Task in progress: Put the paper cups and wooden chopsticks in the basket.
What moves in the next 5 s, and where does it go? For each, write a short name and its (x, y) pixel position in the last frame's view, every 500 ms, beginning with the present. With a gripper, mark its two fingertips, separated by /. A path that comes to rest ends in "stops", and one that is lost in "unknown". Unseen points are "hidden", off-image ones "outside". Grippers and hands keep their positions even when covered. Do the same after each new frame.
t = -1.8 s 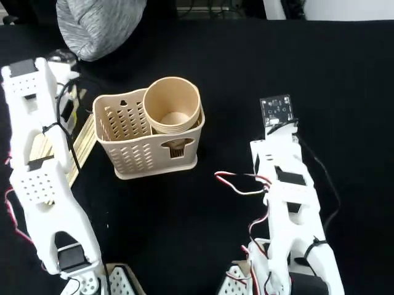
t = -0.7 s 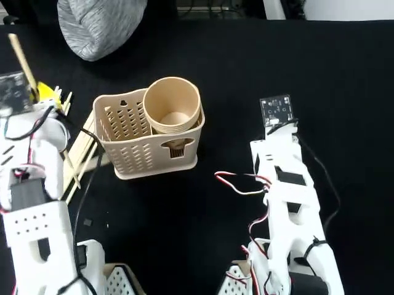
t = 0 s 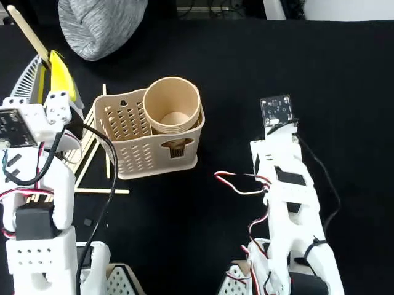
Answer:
wooden chopstick: (44, 55) (84, 57) (77, 47) (90, 82) (104, 118) (113, 134) (116, 123) stops
wooden chopstick: (46, 58) (87, 60) (85, 55) (104, 79) (124, 102) (135, 116) stops
wooden chopstick: (74, 151) (74, 151) (74, 151) (74, 151) (74, 151) (74, 151) (74, 151) (62, 143) (54, 126) (27, 55) (12, 55)
wooden chopstick: (75, 190) (73, 190) (73, 190) (73, 190) (74, 190) (74, 190) (74, 190) (74, 194) (75, 202) (74, 208) (71, 208)
wooden chopstick: (78, 152) (78, 152) (78, 152) (78, 152) (78, 152) (78, 152) (78, 152) (65, 145) (55, 132) (55, 132) (100, 121)
left gripper: (41, 55)/(52, 51) (80, 55)/(92, 53) (74, 46)/(86, 42) (57, 60)/(76, 57) (41, 74)/(67, 72) (38, 101)/(71, 103) (52, 126)/(88, 135) (71, 120)/(80, 123) (63, 100)/(70, 102) (22, 52)/(30, 52) (2, 47)/(12, 40)

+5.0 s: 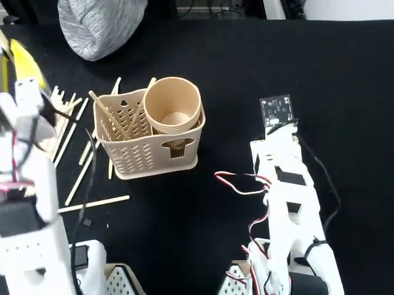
wooden chopstick: (12, 55) (62, 56) (95, 71) (117, 93) (140, 116) stops
wooden chopstick: (42, 141) (42, 141) (42, 141) (42, 141) (42, 141) (42, 142) (42, 142) (38, 130) (31, 101) (27, 78) (28, 71)
wooden chopstick: (48, 147) (48, 147) (48, 147) (48, 147) (48, 147) (46, 147) (44, 147) (39, 140) (39, 146) (55, 189) (62, 205)
wooden chopstick: (38, 135) (38, 135) (38, 135) (38, 135) (38, 135) (39, 136) (40, 136) (38, 129) (35, 115) (39, 110) (41, 107)
left gripper: (2, 47)/(12, 40) (57, 56)/(69, 54) (90, 68)/(104, 67) (65, 84)/(86, 84) (12, 101)/(42, 101) (25, 110)/(48, 112) (38, 118)/(55, 122) (44, 111)/(56, 114) (36, 85)/(45, 86) (21, 65)/(30, 66) (11, 51)/(19, 51)

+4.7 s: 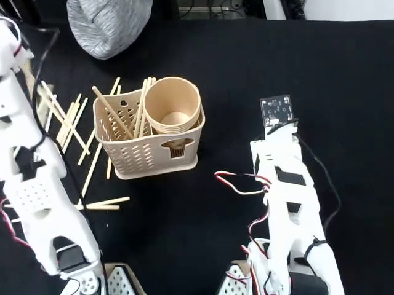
wooden chopstick: (26, 69) (29, 72) (33, 76) (62, 97) (93, 77) (111, 108) (119, 133) (121, 138) stops
wooden chopstick: (40, 108) (42, 107) (43, 106) (44, 106) (44, 106) (44, 106) (44, 106) (44, 106) (49, 109) stops
left gripper: (15, 57)/(23, 58) (8, 47)/(16, 46) (1, 38)/(9, 33) (44, 79)/(61, 78) (80, 70)/(96, 67) (102, 80)/(127, 80) (43, 85)/(71, 82) (36, 98)/(66, 96) (53, 109)/(72, 109) (50, 97)/(64, 97) (42, 79)/(53, 79)

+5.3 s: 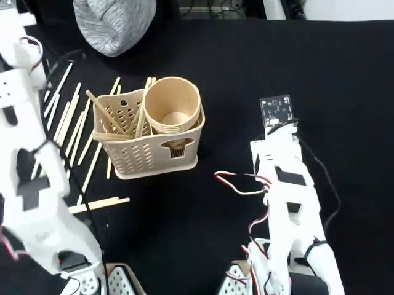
wooden chopstick: (60, 138) (60, 138) (60, 138) (60, 138) (58, 136) (54, 129) (50, 114) (46, 98) (50, 84) (74, 93) (106, 124)
wooden chopstick: (52, 151) (52, 151) (52, 151) (52, 151) (53, 147) (54, 144) (55, 143) (57, 143) (57, 140) stops
left gripper: (37, 69)/(47, 69) (33, 85)/(49, 84) (29, 101)/(52, 100) (42, 112)/(71, 113) (54, 114)/(72, 115) (58, 107)/(69, 108) (56, 88)/(66, 88) (54, 69)/(63, 69) (46, 69)/(58, 65) (55, 74)/(75, 68) (54, 85)/(87, 84)

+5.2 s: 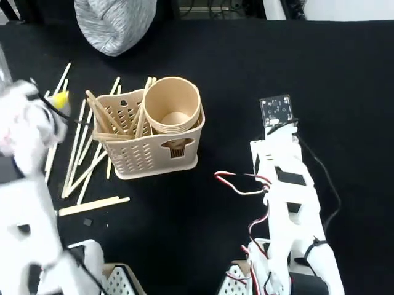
wooden chopstick: (107, 128) (105, 121) (105, 121) (106, 122) (110, 130) (116, 141) stops
wooden chopstick: (57, 139) (57, 139) (58, 140) (58, 140) (59, 140) (58, 140) (55, 140) (52, 140) (36, 107) (24, 72) (42, 66)
left gripper: (34, 86)/(67, 92) (38, 116)/(71, 118) (48, 118)/(71, 122) (52, 115)/(64, 116) (38, 110)/(52, 113) (30, 109)/(57, 109) (39, 116)/(59, 118) (49, 124)/(61, 127) (33, 96)/(43, 98) (19, 67)/(28, 65) (40, 67)/(53, 60)

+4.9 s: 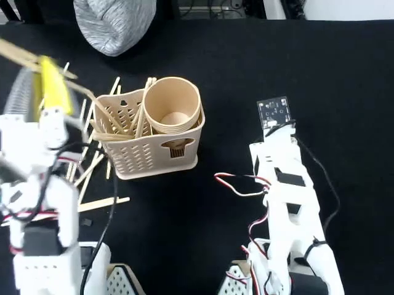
wooden chopstick: (34, 66) (77, 66) (97, 88) (118, 110) (122, 114) stops
wooden chopstick: (50, 107) (50, 107) (50, 107) (50, 107) (50, 107) (51, 107) (55, 107) (57, 107) (58, 108) (61, 114) (59, 120)
left gripper: (30, 64)/(42, 57) (84, 81)/(95, 76) (64, 98)/(85, 97) (44, 116)/(75, 119) (35, 118)/(65, 123) (33, 117)/(57, 122) (43, 116)/(56, 120) (46, 116)/(56, 121) (47, 118)/(56, 122) (48, 121)/(56, 125) (46, 127)/(54, 131)

